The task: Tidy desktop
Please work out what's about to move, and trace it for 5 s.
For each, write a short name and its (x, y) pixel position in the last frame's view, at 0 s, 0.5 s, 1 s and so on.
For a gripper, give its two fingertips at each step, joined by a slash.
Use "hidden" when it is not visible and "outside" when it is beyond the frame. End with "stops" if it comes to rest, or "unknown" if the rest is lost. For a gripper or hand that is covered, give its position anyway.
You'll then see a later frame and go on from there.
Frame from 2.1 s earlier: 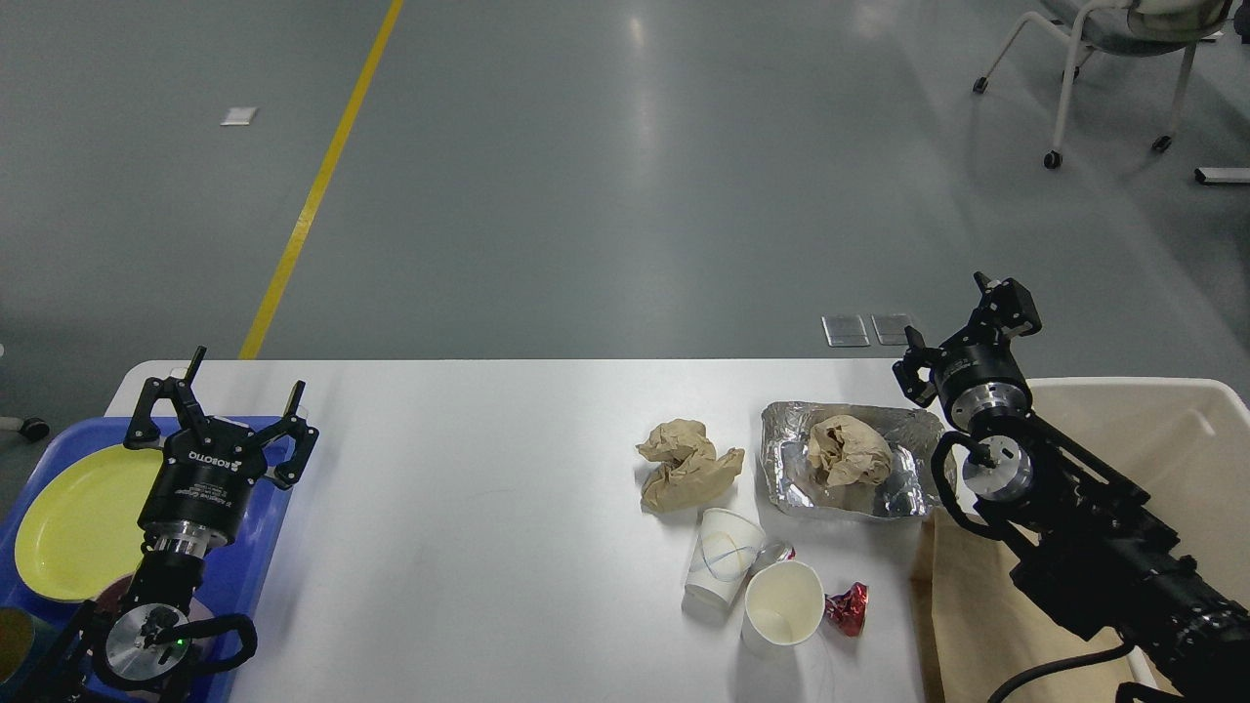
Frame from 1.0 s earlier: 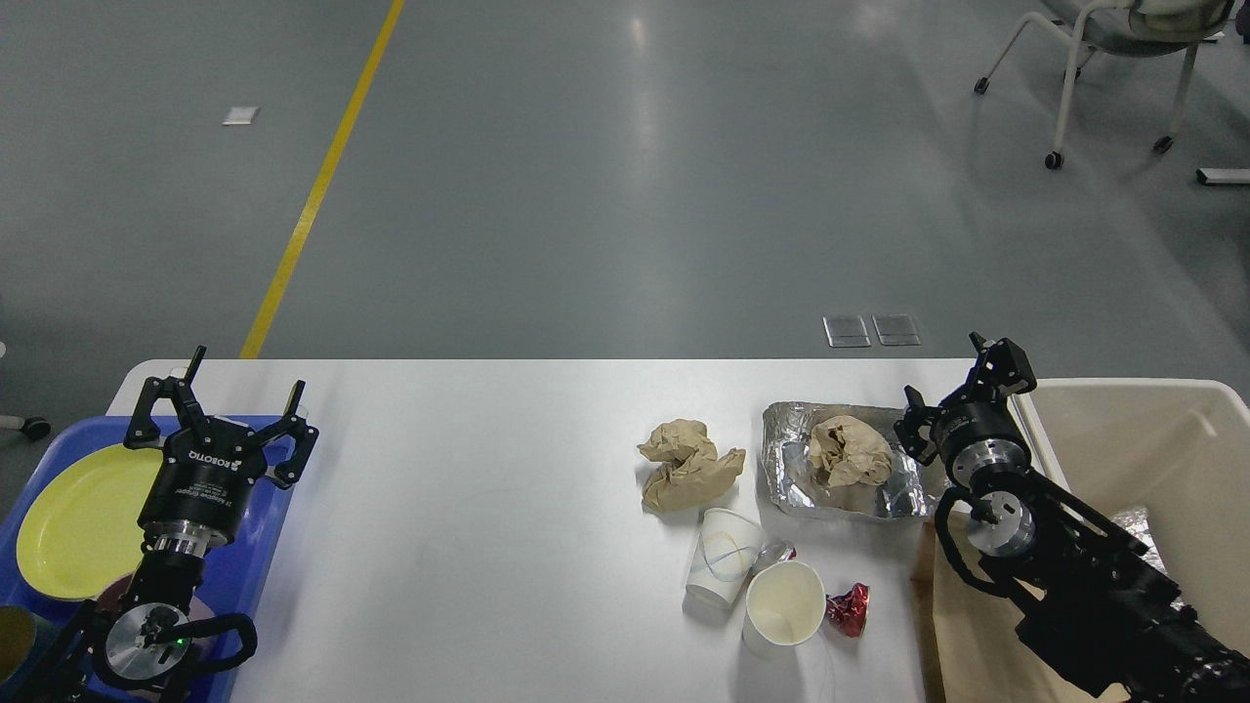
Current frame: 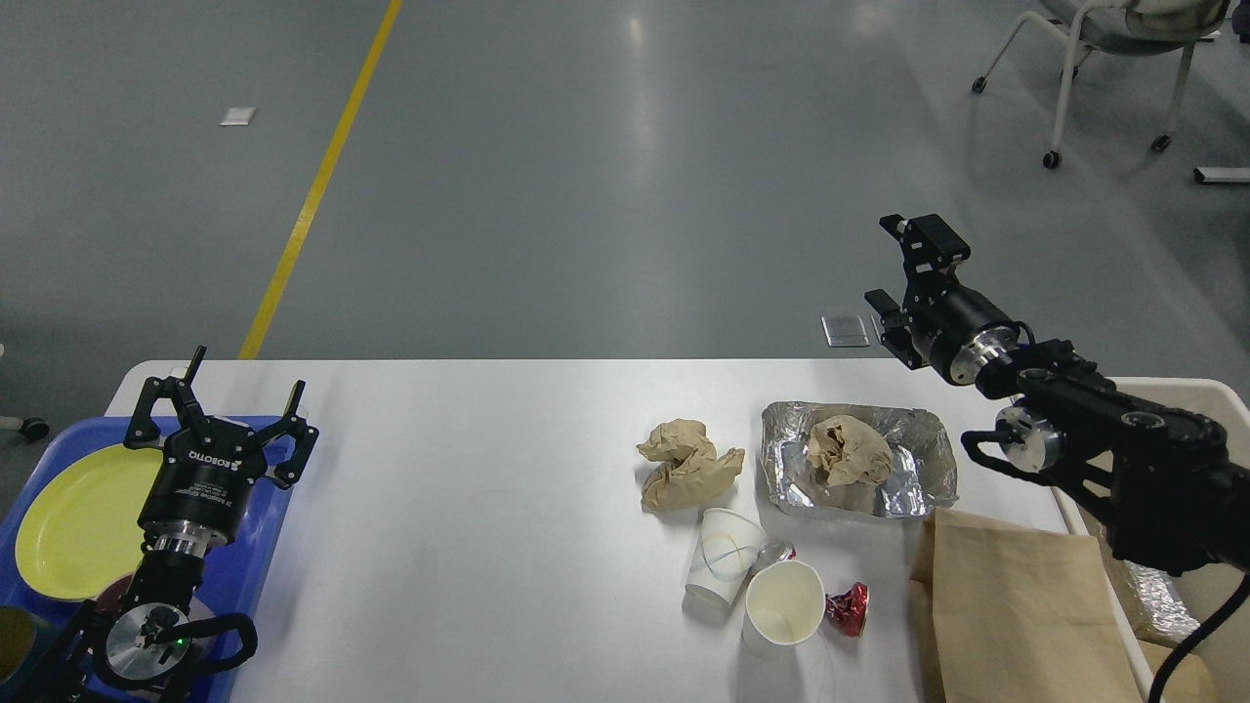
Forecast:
flat brown paper bag: (1027, 619) (1027, 619) (1027, 619) (1027, 619) (1027, 619) (1027, 619) (1027, 623) (1034, 630) (1039, 632) (1067, 569) (1134, 463)
robot's right gripper: (885, 212)/(873, 282) (794, 223)/(842, 278) (884, 349)/(999, 348) (966, 395)/(1098, 399) (1044, 486)/(1155, 519) (1038, 576)/(1135, 591) (1035, 636)/(1123, 653) (1080, 657)/(1080, 657) (1071, 654)/(1071, 654) (1099, 609)/(1099, 609) (1155, 464)/(1155, 464)

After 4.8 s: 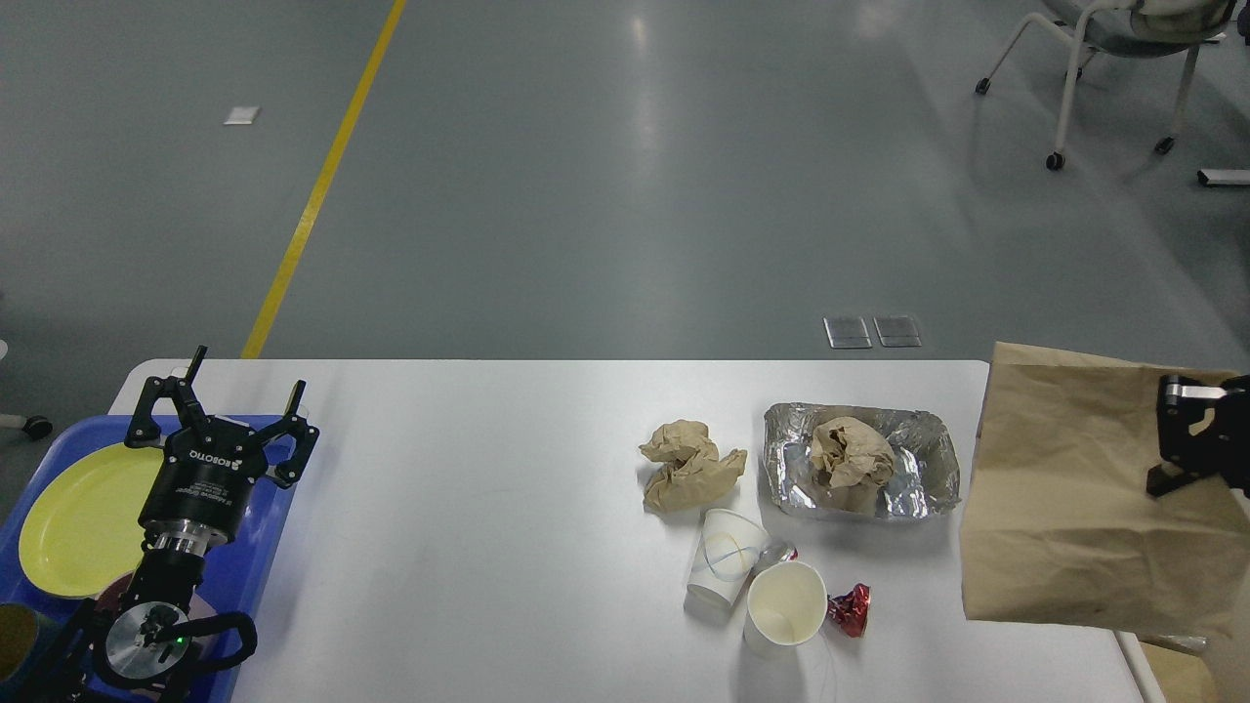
flat brown paper bag: (1103, 492) (1183, 416) (1231, 489) (1208, 542) (1193, 578) (1185, 612) (1188, 626) stops
robot's right gripper: (1151, 488)/(1151, 488) outside outside outside outside (1226, 563)/outside outside (1108, 373)/(1213, 411) (948, 366)/(1081, 372) (860, 400)/(991, 403) (850, 400)/(970, 407)

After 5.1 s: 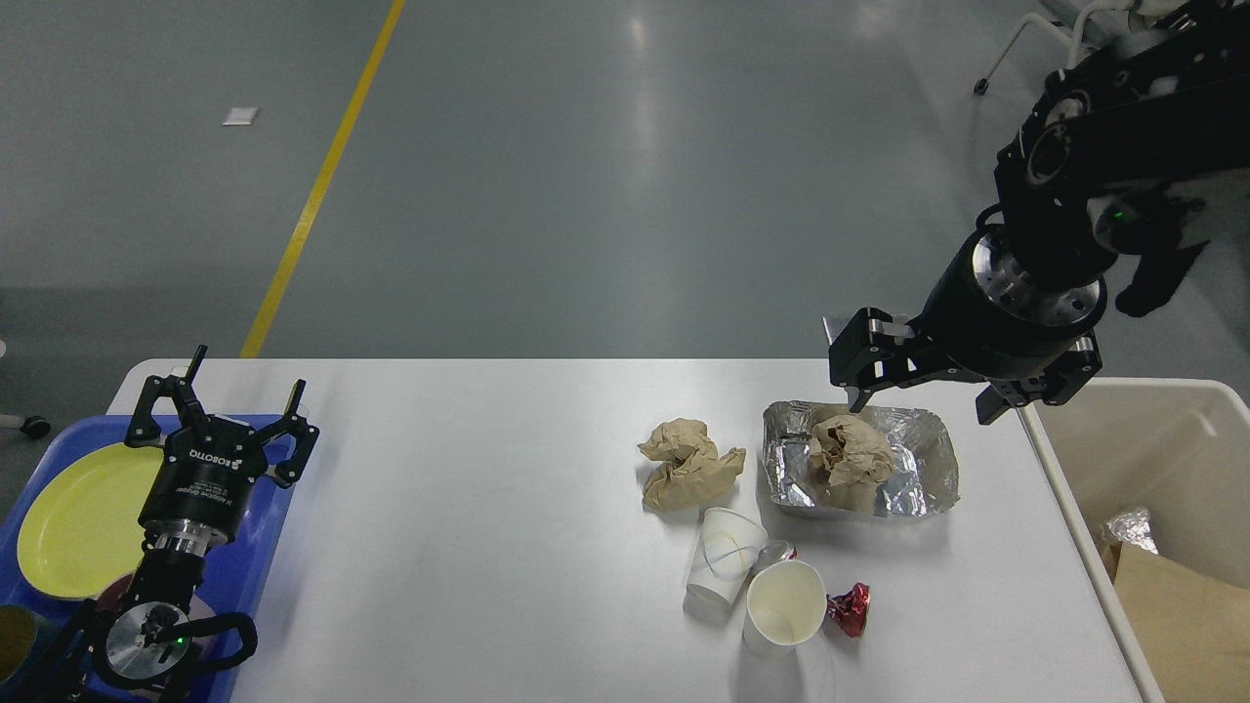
crumpled brown paper ball: (850, 453) (850, 453) (850, 453) (844, 470) (848, 473) (870, 471) (928, 446) (990, 423) (1088, 419) (1231, 481) (1231, 572)
robot's right gripper: (856, 395)/(971, 407) (875, 420)/(964, 441) (835, 405)/(905, 432) (820, 438)/(889, 464) (852, 464)/(852, 464) (854, 467)/(854, 467) (928, 408)/(928, 408) (970, 431)/(970, 431) (1096, 394)/(1096, 394) outside (1231, 585)/(1231, 585)

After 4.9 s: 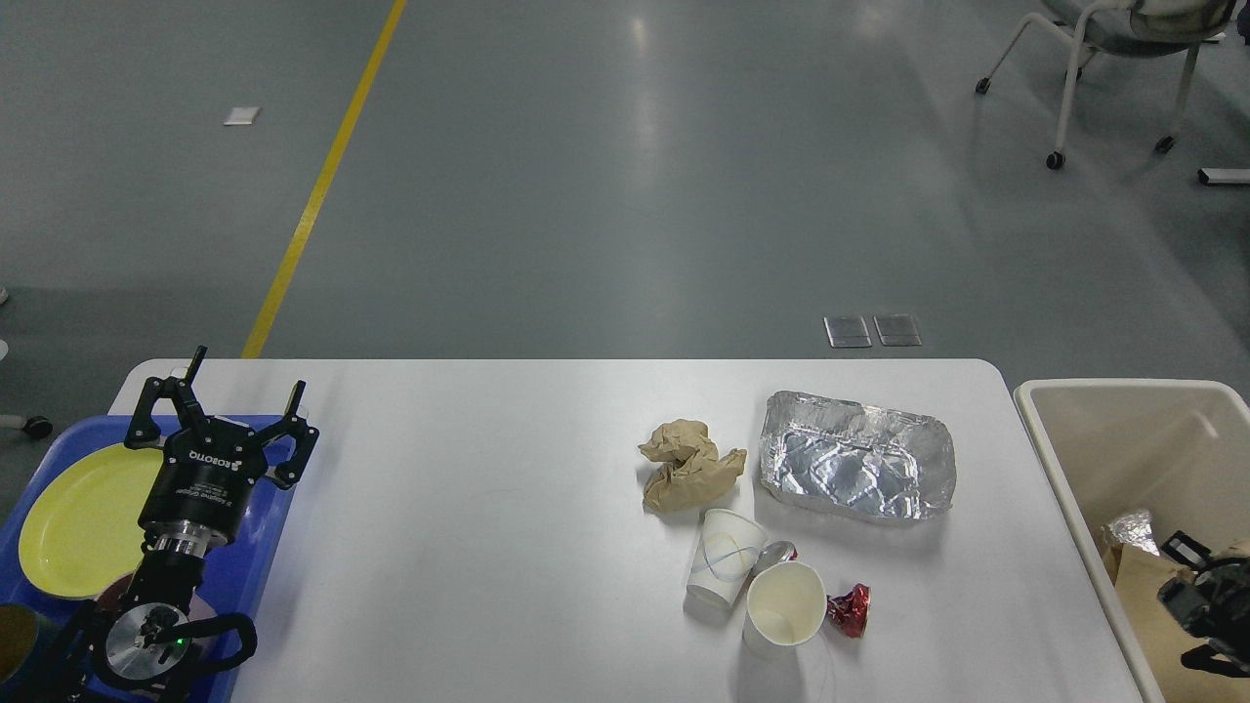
robot's right gripper: (1241, 571)/(1241, 571) (1219, 561)/outside (1224, 565)/outside (1158, 483)/(1241, 534) (1036, 336)/(1135, 360) (921, 395)/(1042, 390) (904, 407)/(1024, 401) (937, 405)/(1029, 417) (950, 464)/(1025, 481) (922, 451)/(994, 476) (923, 467)/(990, 491)

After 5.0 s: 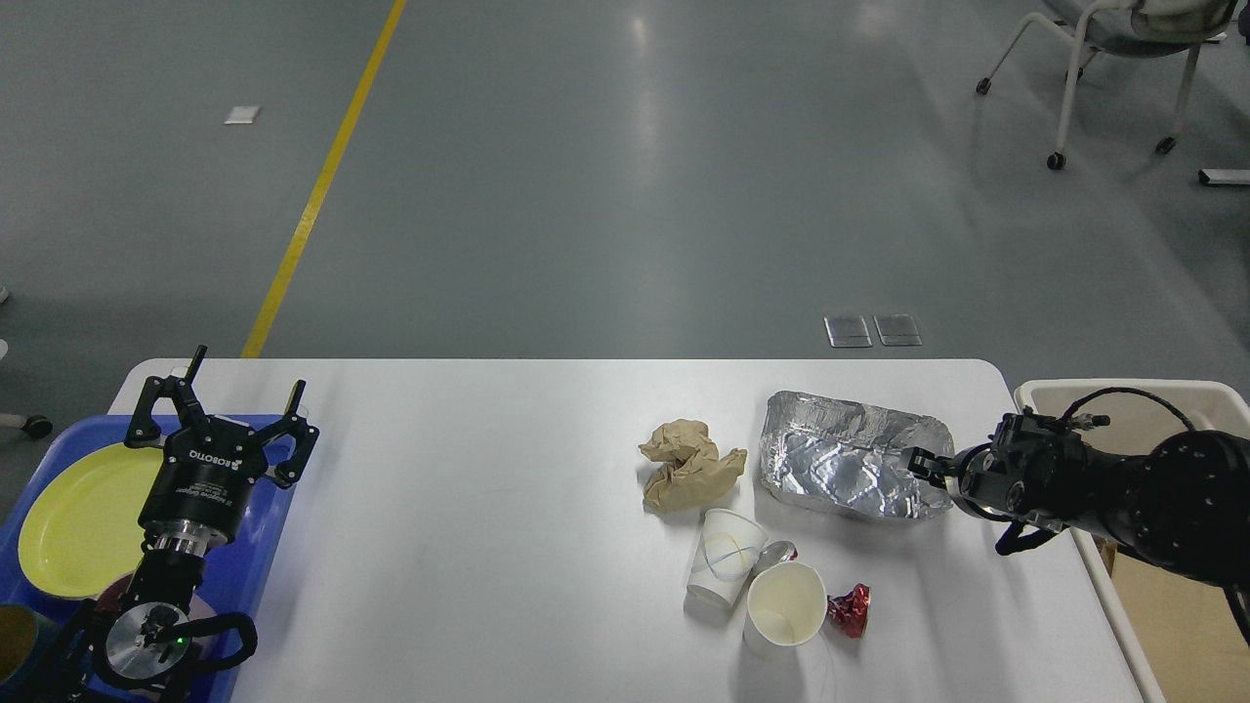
aluminium foil tray: (857, 457) (867, 459) (881, 457) (941, 437) (1022, 419) (1198, 401) (1194, 523) (1176, 566) (1143, 594) hidden hidden
robot's right gripper: (923, 467)/(989, 491) (945, 493)/(945, 493) (945, 497)/(945, 497) (1027, 476)/(1027, 476) (1122, 455)/(1122, 455) outside outside outside outside (1197, 462)/outside (996, 363)/(1101, 378)

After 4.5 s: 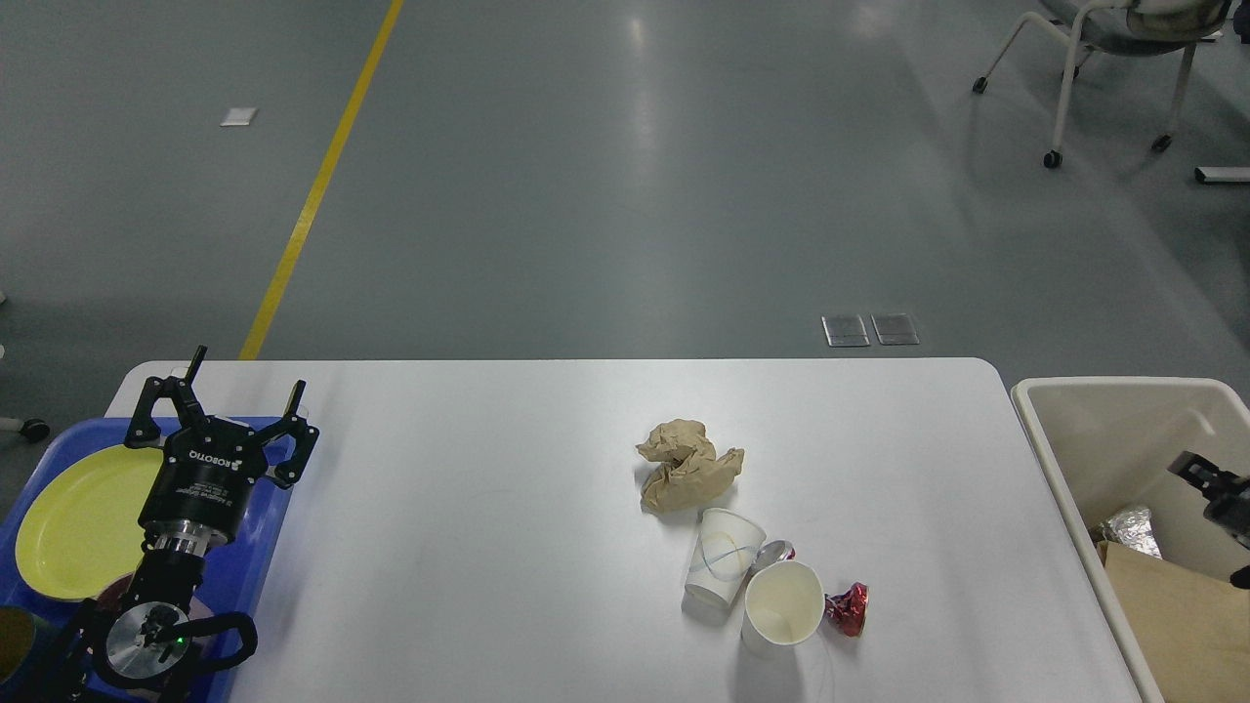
crumpled brown paper wad: (689, 467) (689, 467) (689, 467) (689, 467) (689, 467) (689, 467) (689, 469) (688, 478) (681, 483) (675, 488) (692, 472)
robot's right gripper: (1196, 461)/outside (995, 363)/(1100, 378) (863, 425)/(987, 427) (858, 416)/(983, 420) (828, 464)/(942, 469) (687, 424)/(774, 434) (666, 425)/(738, 441) (678, 441)/(745, 466) (664, 443)/(729, 472) (683, 463)/(698, 470) (695, 459)/(695, 459)

